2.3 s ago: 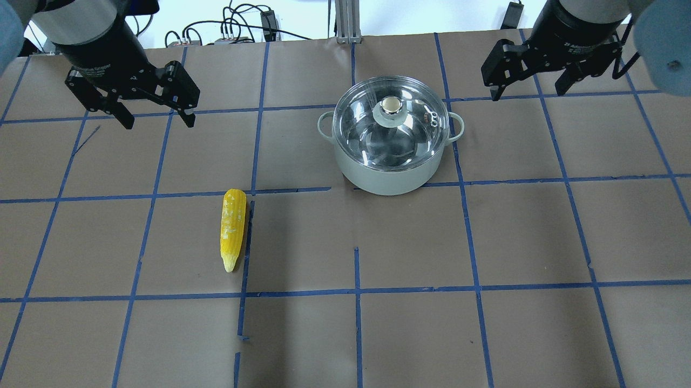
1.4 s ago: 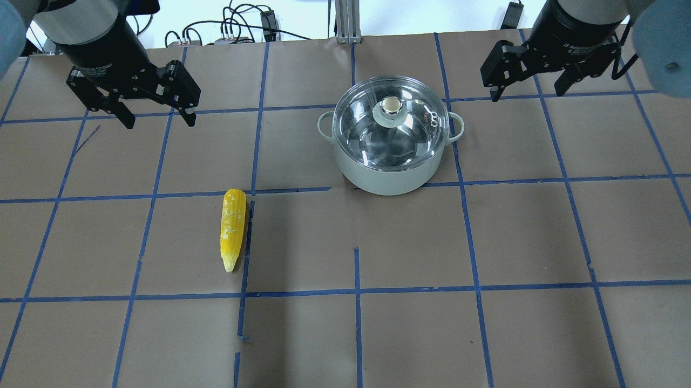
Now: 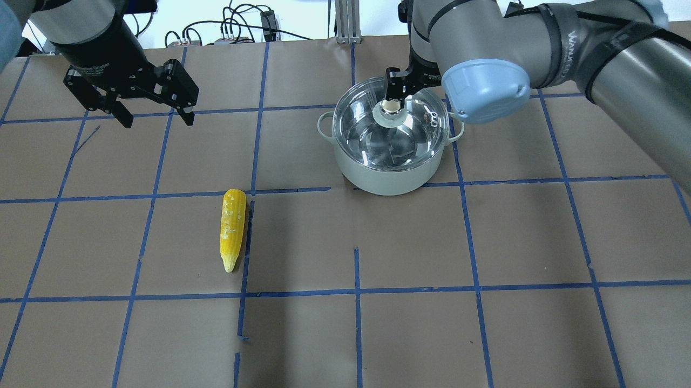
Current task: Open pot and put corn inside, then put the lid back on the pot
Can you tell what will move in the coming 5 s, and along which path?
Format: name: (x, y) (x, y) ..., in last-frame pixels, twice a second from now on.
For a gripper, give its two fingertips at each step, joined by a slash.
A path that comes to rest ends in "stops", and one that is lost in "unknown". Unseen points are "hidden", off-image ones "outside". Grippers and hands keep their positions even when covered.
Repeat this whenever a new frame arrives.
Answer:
glass pot lid: (390, 122) (390, 122) (390, 122) (390, 122) (390, 122) (391, 120) (391, 117) (409, 102) (458, 73) (529, 57) (565, 52)
robot's left gripper: (132, 123)/(189, 120) (132, 123)/(189, 120) (132, 122)/(189, 120) (132, 122)/(189, 119) (131, 122)/(188, 119) (132, 122)/(188, 120) (131, 122)/(188, 120) (135, 130)/(191, 128) (175, 153)/(221, 152) (201, 192)/(241, 193) (213, 213)/(250, 214)
robot's right gripper: (404, 104)/(450, 97) (379, 106)/(421, 99) (374, 112)/(415, 106) (372, 115)/(410, 109) (376, 117)/(409, 112) (380, 114)/(403, 110) (381, 110)/(403, 107) (398, 93)/(422, 89) (450, 58)/(476, 54) (525, 38)/(553, 35) (554, 33)/(585, 30)

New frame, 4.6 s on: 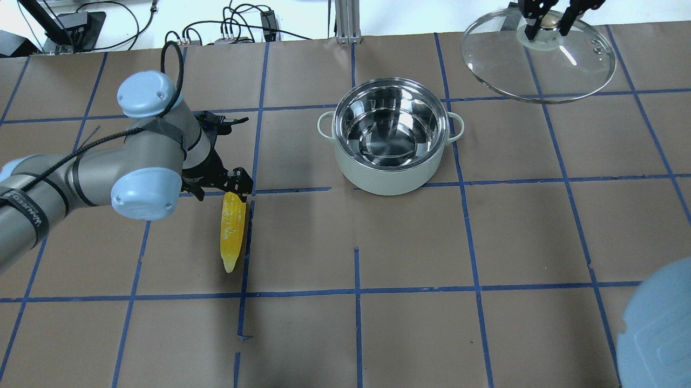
glass pot lid: (539, 55) (567, 52) (581, 51) (569, 49) (548, 61) (538, 75) (531, 76) (525, 78) (505, 82) (452, 94) (408, 106)
yellow corn cob: (232, 228) (232, 228) (232, 228) (232, 213) (270, 158) (349, 120) (361, 125) (374, 130) (382, 134) stops
robot's left gripper: (203, 196)/(242, 198) (214, 215)/(251, 216) (219, 217)/(248, 218) (227, 205)/(239, 205) (257, 138)/(270, 136) (352, 104)/(364, 102) (375, 113)/(386, 112) (364, 111)/(392, 108) (328, 99)/(370, 94) (220, 95)/(267, 92) (146, 150)/(200, 148)
robot's right gripper: (530, 37)/(559, 34) (559, 32)/(589, 29) (571, 30)/(602, 27) (559, 27)/(589, 24) (538, 46)/(566, 43) (530, 62)/(556, 59) (527, 64)/(554, 61) (519, 66)/(545, 63) (495, 69)/(520, 66) (423, 81)/(447, 78) (397, 94)/(421, 92)

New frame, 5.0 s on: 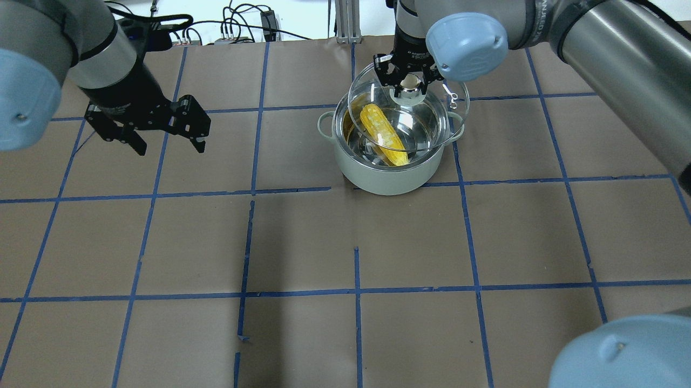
glass pot lid: (408, 106) (397, 113) (390, 119) stops
robot's left gripper: (146, 150)/(200, 148) (130, 154)/(186, 151) (132, 127)/(189, 124) (137, 124)/(195, 123) (134, 123)/(192, 121) (135, 123)/(192, 121) (135, 123)/(192, 120) (135, 123)/(193, 120) (135, 123)/(193, 120) (135, 122)/(193, 120) (130, 119)/(188, 115)
robot's right gripper: (397, 94)/(421, 92) (381, 106)/(404, 104) (378, 110)/(401, 108) (378, 111)/(401, 109) (378, 112)/(400, 110) (379, 113)/(402, 111) (379, 114)/(401, 111) (374, 113)/(405, 109) (377, 98)/(419, 93) (419, 57)/(465, 50) (469, 38)/(520, 30)

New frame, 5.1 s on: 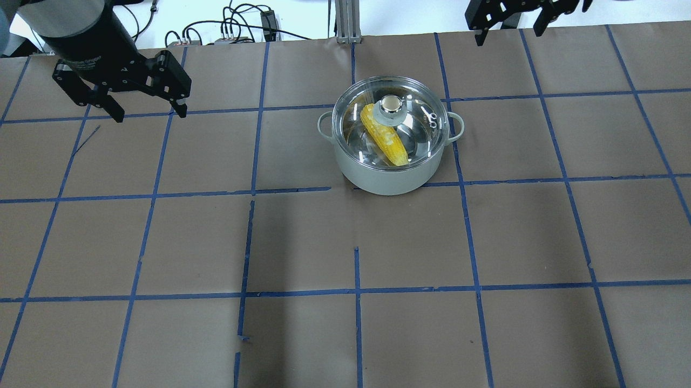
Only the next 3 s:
robot's right gripper: (479, 42)/(532, 34) (493, 58)/(551, 49) (497, 57)/(556, 47) (493, 73)/(550, 63) (495, 80)/(553, 70) stops

